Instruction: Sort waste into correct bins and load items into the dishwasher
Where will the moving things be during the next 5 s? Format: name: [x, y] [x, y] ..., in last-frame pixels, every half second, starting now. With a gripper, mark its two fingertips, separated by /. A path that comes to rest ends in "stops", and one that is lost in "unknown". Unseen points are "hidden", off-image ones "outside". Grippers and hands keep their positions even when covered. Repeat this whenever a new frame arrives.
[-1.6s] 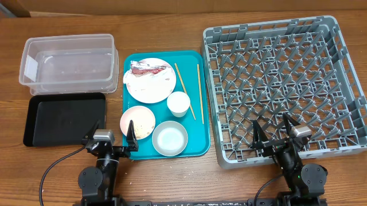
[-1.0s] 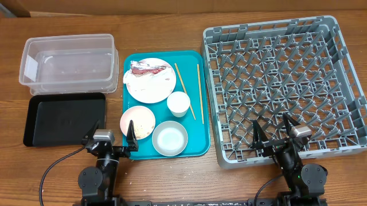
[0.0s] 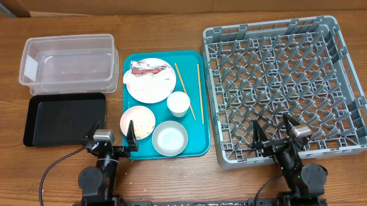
crumpled white napkin: [147, 79] [147, 79] [147, 79] [147, 79] [147, 79] [147, 80] [148, 83] [149, 86] [149, 88] [143, 73] [129, 58]
red foil wrapper: [147, 69] [147, 69] [147, 69] [147, 69] [147, 69] [147, 69] [146, 70] [145, 75] [143, 79] [134, 68] [120, 58]
pale pink plate: [151, 80] [151, 80] [151, 80] [151, 80] [151, 80] [151, 80] [152, 81] [153, 84] [155, 87] stops
robot's left gripper: [100, 120]/[131, 121] [102, 119]/[133, 121] [92, 105]/[127, 109] [98, 61]/[130, 75] [119, 56]/[141, 62] [134, 60]/[152, 69] [142, 58]/[159, 75] [148, 72]/[163, 85] [153, 82]/[155, 83] [152, 84]/[152, 84] [108, 38]/[108, 38]
robot's right gripper: [255, 121]/[283, 115] [257, 118]/[287, 111] [268, 116]/[303, 106] [271, 98]/[306, 91] [263, 80]/[295, 79] [250, 84]/[277, 83] [250, 84]/[277, 84] stops

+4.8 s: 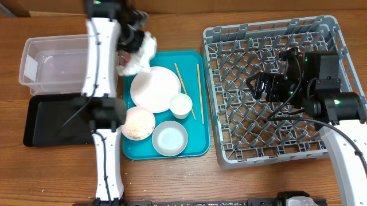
crumpled white napkin: [138, 56] [116, 61] [95, 66] [82, 69] stops
red foil wrapper: [126, 56] [111, 60] [97, 64] [88, 66] stops
robot's left gripper: [137, 50]/[137, 50] [69, 39]/[69, 39] [62, 58]/[84, 48] [54, 47]/[81, 35] [99, 71]/[127, 64] [133, 89]/[160, 88] [131, 100]/[152, 96] [138, 111]/[154, 106] [143, 114]/[156, 111] [148, 115]/[153, 114] [151, 116]/[152, 116]

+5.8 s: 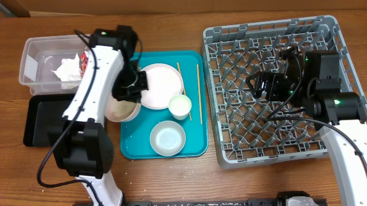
pink bowl: [123, 105] [94, 105] [71, 104] [67, 100] [63, 96] [59, 92] [58, 89] [57, 90] [76, 86] [116, 86] [137, 104]
rice leftovers: [123, 108] [93, 110] [68, 113] [69, 119] [70, 124] stops
robot's left gripper: [139, 103]/[139, 102] [103, 99]/[103, 99] [78, 97]/[78, 97] [69, 97]/[69, 97] [64, 92]/[64, 92] [53, 85]/[53, 85] [52, 84]/[52, 84] [46, 86]/[46, 86] [71, 75]/[71, 75] [133, 80]/[133, 80] [153, 105]/[154, 105]

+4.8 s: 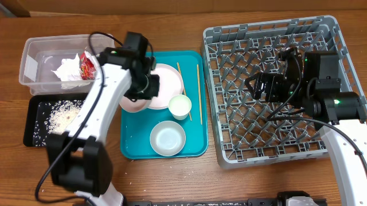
pink bowl: [136, 96] [138, 117] stops
white cup: [180, 107] [180, 107] [180, 107] [180, 105] [182, 93] [188, 72] [193, 58] [193, 57] [189, 56] [210, 58] [231, 90]
robot's left gripper: [150, 95]/[150, 95] [150, 111]/[157, 111] [149, 87]/[169, 87] [162, 96]/[178, 99] [171, 98]/[171, 98] [177, 70]/[177, 70] [184, 60]/[184, 60] [185, 60]/[185, 60] [184, 60]/[185, 57] [179, 62]/[182, 57] [162, 63]/[169, 60]
robot's right gripper: [247, 85]/[273, 86] [247, 85]/[273, 85] [247, 84]/[273, 85] [247, 84]/[273, 85] [246, 84]/[272, 85] [229, 70]/[247, 69] [196, 70]/[205, 62] [194, 64]/[201, 55] [190, 64]/[195, 57] [208, 60]/[214, 58] [232, 93]/[246, 98]

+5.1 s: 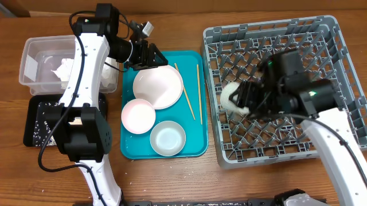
pink bowl: [138, 117] [138, 117] [138, 117] [138, 117] [138, 117] [139, 117] [140, 116] [140, 112] [191, 57] [241, 22] [240, 33]
white cup: [235, 98] [238, 129] [237, 134] stops
robot's left gripper: [159, 65]/[167, 62] [149, 68]/[159, 66] [148, 68]/[159, 66] [145, 59]/[156, 57] [113, 37]/[134, 36] [99, 38]/[131, 36] stops
robot's right gripper: [233, 100]/[249, 105] [235, 133]/[254, 138] [234, 139]/[254, 144] [224, 128]/[252, 134] [186, 93]/[210, 92] [153, 108]/[170, 103] [156, 109]/[166, 106] [159, 108]/[160, 108] [223, 54]/[223, 54] [259, 21]/[259, 21] [254, 36]/[254, 36]

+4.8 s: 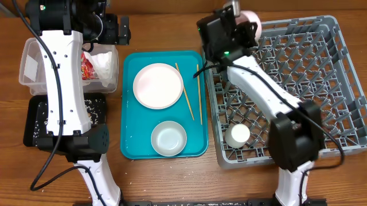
pink bowl: [245, 27] [232, 43] [227, 49] [224, 57] [221, 63] stops
light grey bowl: [169, 138] [169, 138] [169, 138] [169, 138] [169, 138] [168, 137] [178, 123] [227, 81] [247, 73] [244, 81] [248, 75]
robot's right gripper: [257, 30]/[257, 30] [243, 40]/[243, 40] [212, 52]/[222, 42] [192, 76]/[211, 57] [162, 122]/[179, 111] [178, 136]/[190, 133] [186, 126]/[186, 126] [254, 68]/[254, 68] [262, 75]/[262, 75] [259, 84]/[259, 84] [236, 100]/[249, 92]

